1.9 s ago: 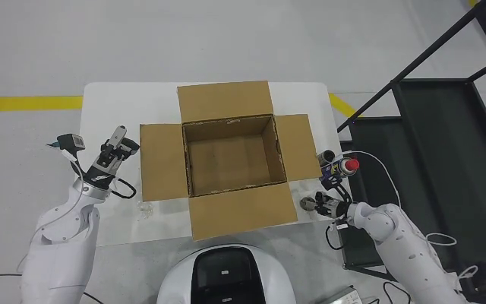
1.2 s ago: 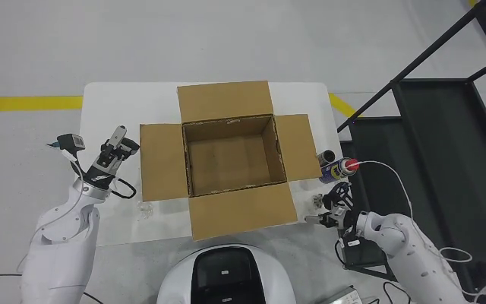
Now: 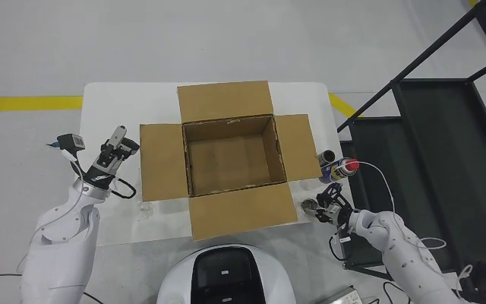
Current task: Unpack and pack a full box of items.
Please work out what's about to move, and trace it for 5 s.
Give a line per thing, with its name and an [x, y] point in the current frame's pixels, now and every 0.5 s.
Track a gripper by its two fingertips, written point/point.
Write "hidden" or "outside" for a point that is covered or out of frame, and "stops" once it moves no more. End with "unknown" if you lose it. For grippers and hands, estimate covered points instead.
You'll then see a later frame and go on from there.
round metal flange: [309, 206] [308, 204] [317, 197] [309, 185] [281, 168] [253, 154] [242, 151] [241, 152] [242, 150] stops
robot's right gripper: [303, 213]/[316, 198] [306, 203]/[306, 202] [315, 195]/[315, 195] [316, 187]/[317, 187] [277, 166]/[277, 165] [249, 151]/[249, 150] [238, 150]/[238, 150] [238, 153]/[238, 152] [231, 172]/[246, 143] [279, 186]/[291, 139] [304, 182]/[326, 146]

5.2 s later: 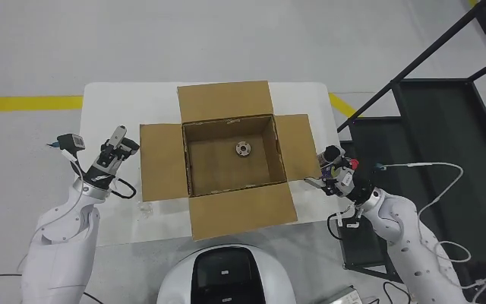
blue spray can with red cap: [339, 170] [337, 171] [339, 170] [339, 170] [339, 170] [338, 170] [332, 166] [320, 158] [309, 150] [308, 149] [298, 142]
robot's right gripper: [304, 182]/[326, 146] [324, 173]/[351, 144] [341, 172]/[373, 155] [335, 176]/[365, 160] [324, 178]/[352, 162] [324, 171]/[345, 160] [332, 170]/[344, 162] [336, 170]/[350, 154] [295, 161]/[308, 140] stops

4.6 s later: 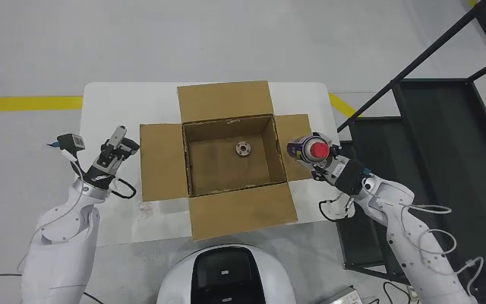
blue spray can with red cap: [308, 149] [296, 140] [275, 132] [241, 137] [233, 147] [236, 160] [243, 174] [245, 179] stops
robot's right gripper: [294, 160]/[307, 138] [293, 159]/[307, 137] [265, 147]/[272, 123] [242, 153]/[239, 132] [237, 156]/[233, 137] [220, 171]/[220, 123] [274, 169]/[294, 120] [296, 176]/[322, 135] [314, 164]/[345, 133] [321, 165]/[350, 143] [313, 169]/[339, 149]

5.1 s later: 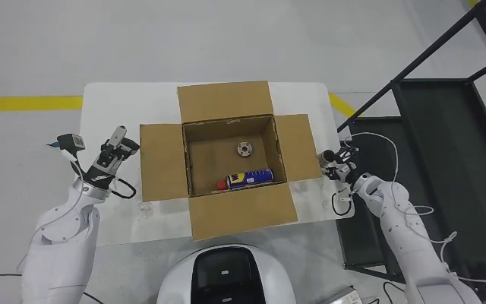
hollow metal cylinder: [326, 158] [326, 158] [327, 156] [299, 147] [272, 138] [271, 138] [251, 139] [227, 150] [222, 161] stops
robot's left gripper: [134, 137]/[122, 129] [134, 137]/[122, 129] [134, 137]/[122, 129] [134, 137]/[122, 129] [134, 137]/[122, 129] [134, 137]/[122, 129] [134, 137]/[122, 129] [134, 137]/[122, 129] [134, 137]/[122, 129] [127, 137]/[120, 127] [141, 137]/[142, 128]
robot's right gripper: [313, 169]/[339, 150] [310, 166]/[332, 151] [318, 156]/[326, 151] [327, 125]/[337, 116] [263, 146]/[269, 133] [263, 146]/[270, 133] [246, 148]/[251, 134] [216, 170]/[215, 157] [222, 173]/[219, 156] [219, 172]/[214, 128] [233, 174]/[232, 126]

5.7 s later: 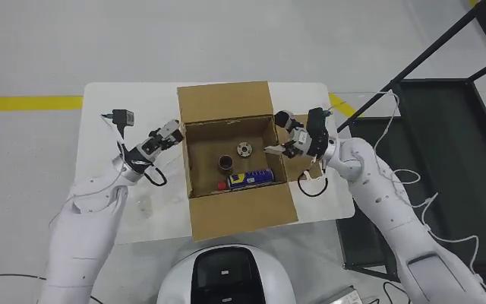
cardboard box: [241, 158] [241, 158] [236, 159] [229, 160] [224, 160] stops
robot's left gripper: [181, 127]/[177, 123] [206, 134]/[213, 129] [208, 141]/[219, 140] [204, 137]/[215, 136] [188, 126]/[193, 125] [174, 128]/[175, 128] [138, 123]/[122, 118] [139, 127]/[129, 119] [139, 127]/[129, 119] [134, 115]/[142, 108] [136, 98]/[137, 85]
robot's right gripper: [265, 153]/[274, 115] [302, 153]/[313, 132] [303, 153]/[312, 140] [293, 158]/[296, 131] [253, 180]/[249, 146] [241, 182]/[241, 151] [251, 174]/[251, 139] [271, 175]/[272, 143] [273, 177]/[273, 148] [293, 195]/[289, 181] [293, 215]/[286, 206]

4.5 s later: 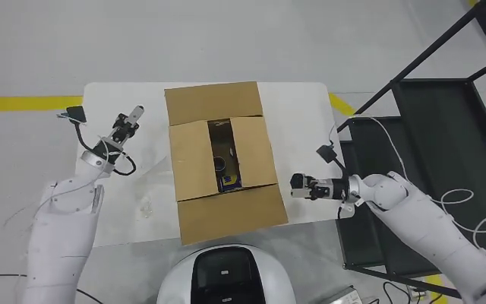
cardboard box: [224, 160] [224, 160] [223, 157] [221, 152] [219, 147] [219, 144] [219, 143] [220, 142] [221, 154] [221, 158] [221, 158]
robot's left gripper: [134, 115]/[142, 108] [136, 98]/[137, 85] [133, 90]/[137, 76] [133, 100]/[139, 83] [136, 97]/[145, 80] [144, 98]/[156, 81] [162, 102]/[174, 88] [174, 93]/[180, 80] [180, 96]/[179, 87] [185, 121]/[187, 118] [188, 131]/[190, 133]
robot's right gripper: [293, 195]/[289, 181] [293, 215]/[286, 206] [293, 214]/[286, 205] [280, 225]/[275, 224] [274, 195]/[254, 200] [263, 184]/[250, 183] [263, 184]/[252, 183] [264, 184]/[253, 183] [260, 183]/[252, 181] [262, 180]/[253, 177] [262, 163]/[258, 163]

